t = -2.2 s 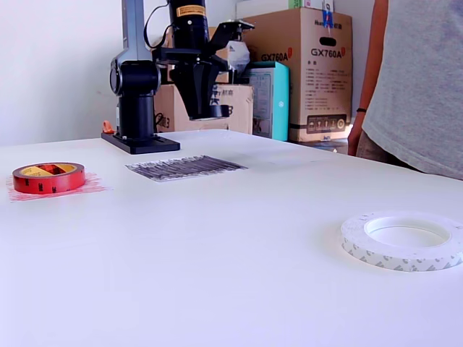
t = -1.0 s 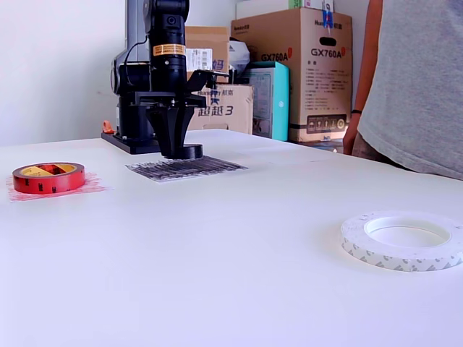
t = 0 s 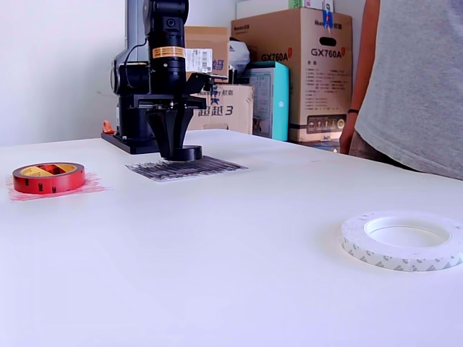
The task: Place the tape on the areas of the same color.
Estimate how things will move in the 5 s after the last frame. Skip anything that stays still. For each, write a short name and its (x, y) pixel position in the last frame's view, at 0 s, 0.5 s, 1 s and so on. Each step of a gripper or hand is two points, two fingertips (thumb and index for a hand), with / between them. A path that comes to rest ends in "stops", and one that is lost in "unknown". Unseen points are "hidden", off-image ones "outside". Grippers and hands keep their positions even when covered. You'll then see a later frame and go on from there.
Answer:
black robot gripper: (166, 158)/(176, 157) (162, 156)/(176, 155) (166, 150)/(184, 147) (157, 84)/(178, 83) outside outside outside (313, 94)/(345, 94) (323, 116)/(354, 114) (322, 136)/(352, 133) (332, 151)/(361, 147)

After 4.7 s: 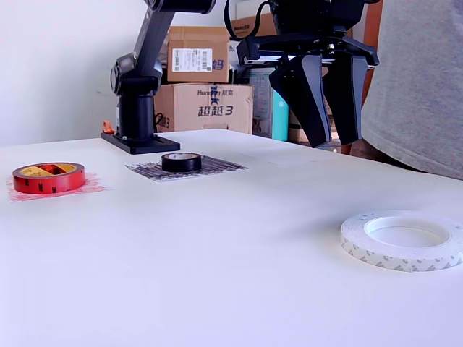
white tape roll: (405, 241) (405, 241) (405, 241) (405, 241) (396, 245) (343, 232) (302, 220) (266, 210) (251, 205) stops
black robot gripper: (321, 144)/(351, 141) (339, 155)/(368, 151) (354, 164)/(383, 158) (357, 162)/(389, 153) (350, 149)/(385, 140) (344, 158)/(380, 149) (342, 182)/(376, 174) (340, 207)/(372, 200) (340, 164)/(372, 158) outside outside
human hand on the right: outside outside outside outside (422, 202)/(417, 218) (388, 194)/(369, 207) (357, 181)/(331, 191) (329, 168)/(297, 174) (363, 152)/(358, 162) (411, 152)/(420, 165) (449, 159)/(458, 172)

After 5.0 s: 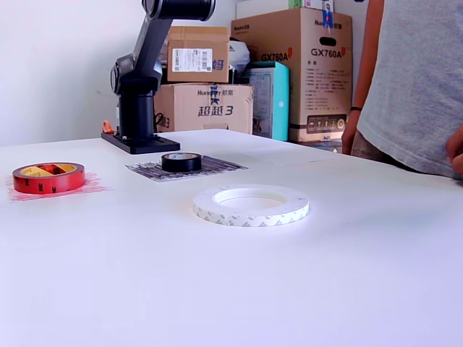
black robot gripper: outside outside outside (189, 26)/(217, 28) (181, 116)/(207, 115) (190, 121)/(218, 119) (184, 133)/(213, 129) (196, 135)/(227, 131) (190, 148)/(223, 146) (179, 163)/(214, 161) (180, 176)/(222, 174)
human hand on the left: (347, 154)/(344, 161) (347, 154)/(344, 161) (347, 154)/(344, 161) (347, 154)/(344, 161) (349, 153)/(346, 161) (359, 150)/(357, 158) (381, 149)/(379, 159) (410, 160)/(413, 168) (422, 167)/(416, 170) (417, 169)/(392, 165) (406, 166)/(366, 158)
human hand on the right: (449, 159)/(458, 172) (446, 166)/(457, 175) (443, 168)/(454, 176) (443, 169)/(454, 176) (443, 168)/(454, 176) outside outside outside outside outside outside

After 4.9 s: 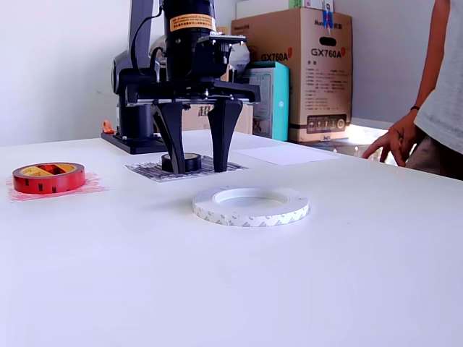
white tape roll: (251, 205) (251, 205) (251, 205) (251, 205) (251, 205) (251, 205) (243, 183) (230, 127) (219, 88) (230, 88) (257, 91)
black robot gripper: (179, 173)/(221, 171) (184, 186)/(226, 183) (183, 196)/(226, 193) (183, 204)/(225, 200) (182, 203)/(224, 200) (182, 210)/(223, 207) (188, 189)/(214, 184) (182, 130)/(204, 126) (184, 89)/(200, 86) (202, 88)/(217, 85) (235, 93)/(248, 90)
human hand on the left: (402, 166)/(363, 157) (420, 170)/(375, 160) (426, 171)/(391, 166) (431, 172)/(404, 170) (432, 172)/(407, 172) (433, 172)/(413, 173) (433, 172)/(412, 173) (434, 172)/(414, 174) stops

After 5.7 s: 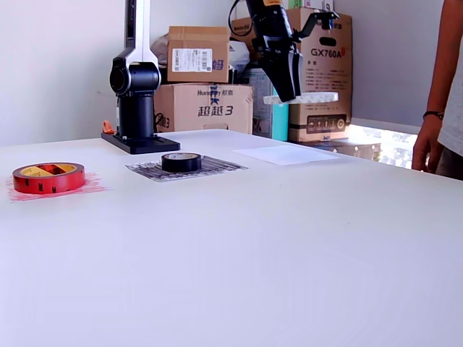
white tape roll: (301, 98) (302, 141) (299, 151) (293, 139) (287, 127) (287, 133) (287, 138) (286, 144) (285, 153) stops
black robot gripper: (288, 100)/(296, 97) (293, 147)/(300, 142) (290, 158)/(297, 152) (284, 145)/(291, 140) (277, 132)/(284, 127) (276, 138)/(284, 133) (274, 144)/(283, 139) (273, 148)/(283, 143) (273, 132)/(283, 129) (279, 66)/(291, 69) outside
human hand on the left: (431, 171)/(415, 174) (432, 171)/(416, 174) (434, 172)/(417, 175) (431, 172)/(415, 175) (428, 171)/(412, 174) (425, 171)/(410, 173) (423, 170)/(408, 173) (422, 170)/(407, 172) (425, 169)/(410, 172) (427, 168)/(415, 171) (398, 164)/(385, 167)

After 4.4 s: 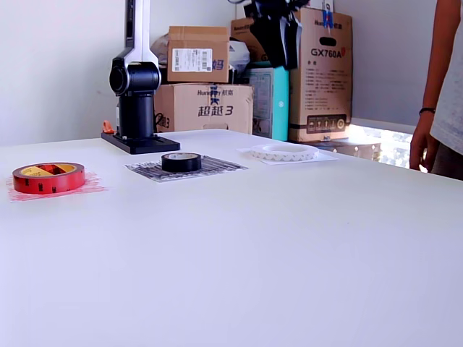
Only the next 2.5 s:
black robot gripper: (279, 66)/(291, 69) outside outside outside outside (180, 80)/(185, 77)
human hand on the left: (428, 168)/(415, 171) (407, 165)/(395, 168) (365, 158)/(352, 161) (339, 152)/(324, 151) (329, 148)/(309, 140) (318, 143)/(294, 129)

